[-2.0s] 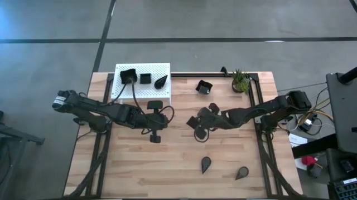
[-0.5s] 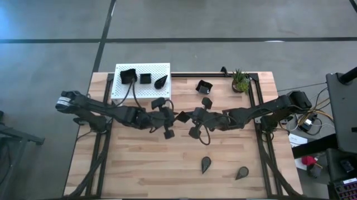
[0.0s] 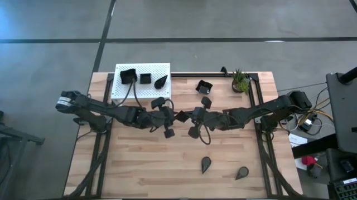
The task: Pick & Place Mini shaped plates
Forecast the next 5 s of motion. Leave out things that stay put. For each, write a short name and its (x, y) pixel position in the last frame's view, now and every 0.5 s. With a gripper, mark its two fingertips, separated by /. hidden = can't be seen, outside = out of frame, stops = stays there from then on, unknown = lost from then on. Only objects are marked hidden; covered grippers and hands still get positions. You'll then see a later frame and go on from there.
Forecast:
small black square dish: (182, 117) (181, 117) (181, 117) (180, 118) (172, 98) (151, 76) (146, 76) stops
robot's left gripper: (178, 113)/(179, 116) (178, 114)/(178, 114) (177, 113)/(177, 113) (176, 114)/(176, 114) (167, 96)/(167, 96) (146, 76)/(146, 76) (140, 76)/(140, 76) (141, 77)/(141, 77) (141, 76)/(142, 76) (141, 75)/(142, 75) (148, 79)/(148, 79)
robot's right gripper: (185, 113)/(185, 113) (184, 113)/(184, 113) (184, 113)/(184, 113) (184, 114)/(186, 110) (189, 116)/(191, 109) (189, 116)/(191, 111) (189, 116)/(191, 111) (189, 116)/(191, 111) (189, 116)/(191, 111) (190, 115)/(191, 112) (195, 112)/(195, 111)

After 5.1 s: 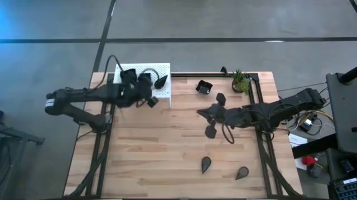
black teardrop dish: (206, 164) (206, 164) (206, 164) (206, 164) (206, 164) (206, 164) (201, 163) (196, 156) (192, 127) (187, 97) (188, 95)
robot's left gripper: (150, 83)/(150, 83) (156, 105)/(156, 105) (156, 114)/(156, 114) (157, 114)/(157, 114) (157, 114)/(157, 114) (157, 115)/(157, 115) (157, 115)/(157, 115) (157, 115)/(157, 115) (158, 113)/(158, 113) (162, 108)/(162, 108) (166, 106)/(166, 106)
robot's right gripper: (197, 112)/(197, 111) (208, 133)/(208, 133) (211, 151)/(211, 151) (208, 156)/(208, 155) (204, 160)/(203, 157) (204, 160)/(204, 157) (204, 159)/(204, 159) (196, 152)/(196, 152) (190, 117)/(190, 117) (195, 97)/(195, 97) (196, 94)/(196, 94)

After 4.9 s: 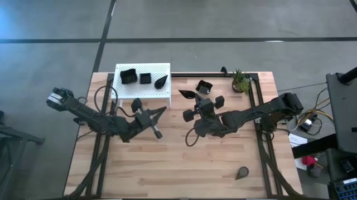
black teardrop dish: (188, 94) (187, 95) (186, 96) (186, 96) (185, 96) (185, 95) (181, 93) (169, 84) (156, 75) (159, 78) (160, 81)
robot's left gripper: (166, 107)/(166, 107) (169, 103)/(170, 105) (174, 97)/(176, 99) (181, 94)/(182, 96) (182, 94)/(182, 95) (182, 94)/(182, 94) (180, 91)/(180, 91) (165, 79)/(165, 79) (155, 79)/(155, 79) stops
robot's right gripper: (196, 94)/(196, 94) (195, 94)/(195, 94) (194, 95)/(194, 95) (194, 95)/(194, 95) (194, 95)/(194, 95) (192, 97)/(194, 96) (189, 101)/(195, 96) (188, 105)/(194, 99) (187, 108)/(193, 102) (185, 110)/(190, 104) (185, 110)/(190, 104)

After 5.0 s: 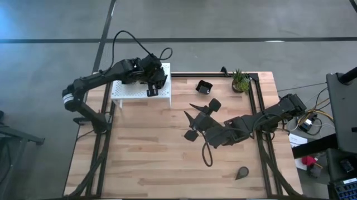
robot's left gripper: (158, 79)/(158, 79) (158, 78)/(158, 79) (156, 75)/(157, 77) (158, 83)/(158, 85) (156, 90)/(156, 92) (157, 88)/(157, 89) (156, 85)/(157, 87) (156, 98)/(156, 101) (156, 113)/(155, 115) stops
robot's right gripper: (185, 110)/(190, 104) (185, 111)/(190, 104) (185, 110)/(190, 104) (188, 108)/(192, 103) (188, 108)/(192, 103) (188, 108)/(192, 103) (189, 108)/(193, 103) (198, 102)/(201, 98) (203, 93)/(205, 90) (210, 91)/(213, 90) (208, 92)/(212, 92)

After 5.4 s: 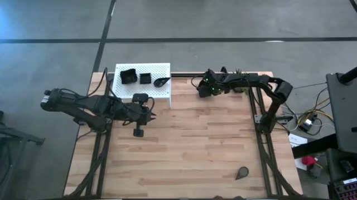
black wavy square bowl: (204, 87) (202, 88) (195, 88) (188, 99) (181, 105) (179, 105) (179, 105) (179, 104) (178, 104) (178, 104) (175, 103)
robot's left gripper: (156, 115)/(155, 117) (156, 115)/(155, 117) (160, 116)/(159, 118) (174, 108)/(174, 111) (175, 103)/(176, 105) (172, 98)/(173, 100) (171, 99)/(172, 101) (172, 100)/(173, 102) (172, 99)/(173, 101) stops
robot's right gripper: (207, 93)/(210, 93) (208, 91)/(208, 91) (203, 88)/(203, 88) (197, 100)/(197, 100) (187, 101)/(187, 101) (185, 101)/(185, 101) stops

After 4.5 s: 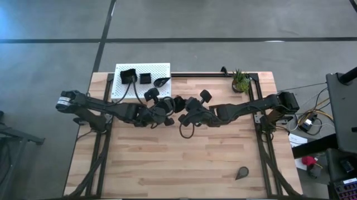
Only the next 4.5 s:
black wavy square bowl: (178, 104) (175, 103) (167, 100) (139, 77) (128, 72) (128, 73) (129, 75) stops
robot's left gripper: (172, 99)/(172, 99) (171, 99)/(171, 99) (161, 95)/(161, 95) (130, 77)/(130, 77) (117, 73)/(117, 73) (121, 73)/(121, 73) (122, 74)/(123, 74) (119, 71)/(122, 71) (131, 77)/(131, 77) (147, 103)/(147, 103)
robot's right gripper: (185, 100)/(185, 100) (184, 101)/(185, 100) (179, 108)/(183, 102) (178, 113)/(181, 106) (178, 114)/(182, 108) (178, 116)/(182, 109) (178, 116)/(182, 109) (179, 116)/(183, 109) (196, 125)/(198, 121) (221, 145)/(221, 145)

